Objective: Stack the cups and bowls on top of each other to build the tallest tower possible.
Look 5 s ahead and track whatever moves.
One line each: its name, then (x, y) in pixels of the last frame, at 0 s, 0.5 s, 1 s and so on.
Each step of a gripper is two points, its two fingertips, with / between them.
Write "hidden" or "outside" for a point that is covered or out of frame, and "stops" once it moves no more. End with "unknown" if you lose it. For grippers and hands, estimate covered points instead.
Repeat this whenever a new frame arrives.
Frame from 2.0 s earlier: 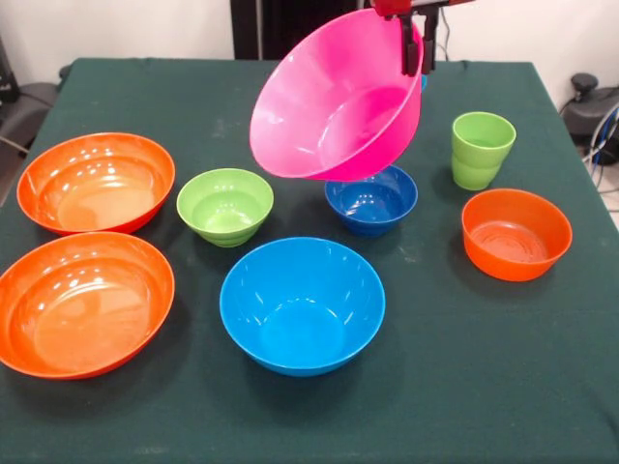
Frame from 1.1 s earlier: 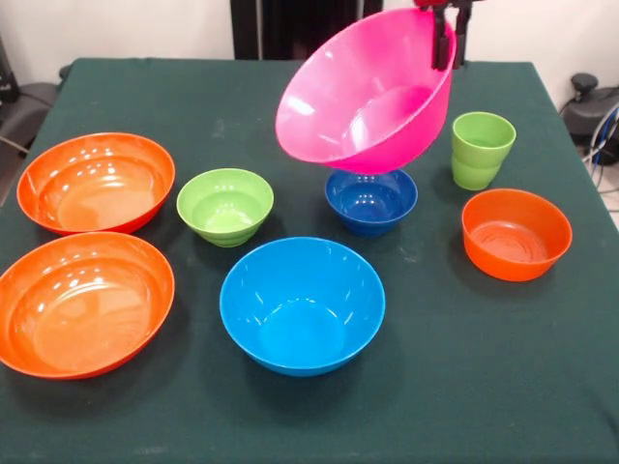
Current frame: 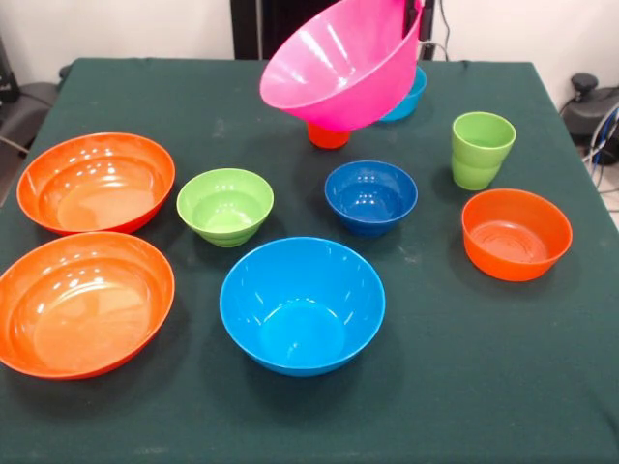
large pink bowl: (346, 58) (331, 66) (335, 63) (370, 88) (391, 127) (413, 151) (418, 156) (388, 162) (338, 169) (314, 181) (323, 192)
gripper: (426, 38)/(426, 38) (410, 42)/(410, 42) (410, 40)/(410, 40) (446, 51)/(446, 51) (481, 90)/(481, 90) (511, 118)/(511, 118) (532, 122)/(532, 122) (509, 127)/(509, 127) (453, 135)/(453, 135) (417, 148)/(417, 148) (420, 161)/(420, 161)

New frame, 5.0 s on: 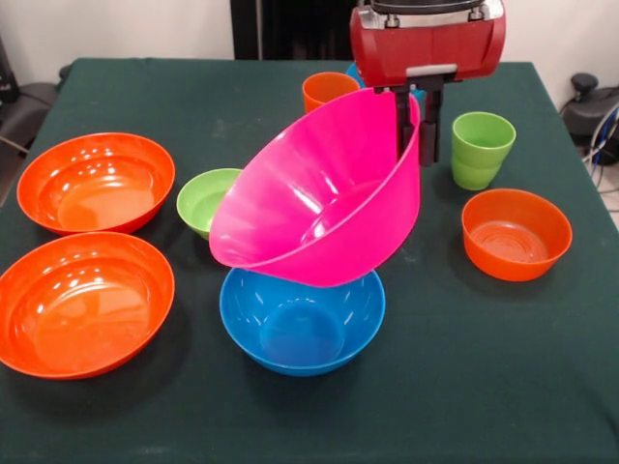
large pink bowl: (323, 192) (322, 196) (313, 202) (320, 209) (323, 212) (319, 213) (310, 214) (261, 215) (215, 218) (241, 218) (291, 215)
gripper: (426, 163)/(426, 163) (422, 157)/(422, 157) (420, 167)/(420, 167) (428, 174)/(428, 174) (430, 176)/(430, 176) (428, 177)/(428, 177) (423, 177)/(423, 177) (363, 176)/(363, 176) (310, 174)/(310, 174) (335, 173)/(335, 173) (386, 172)/(386, 172)

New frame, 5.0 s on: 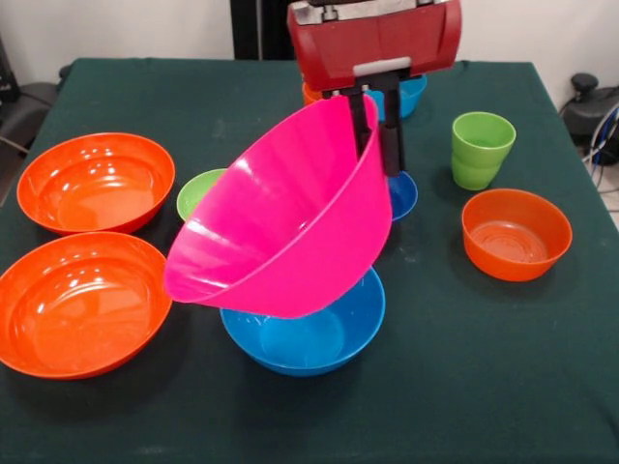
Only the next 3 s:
large pink bowl: (291, 215) (307, 214) (307, 215) (309, 218) (486, 304) (532, 323) (532, 323)
large light blue bowl: (302, 305) (302, 305) (302, 305) (302, 305) (369, 301) (280, 240) (285, 289)
small orange bowl: (516, 234) (516, 234) (516, 234) (516, 234) (519, 229) (538, 210) (538, 210)
gripper: (397, 171)/(397, 171) (409, 171)/(409, 171) (408, 171)/(408, 171) (418, 169)/(398, 173) (436, 165)/(380, 176) stops

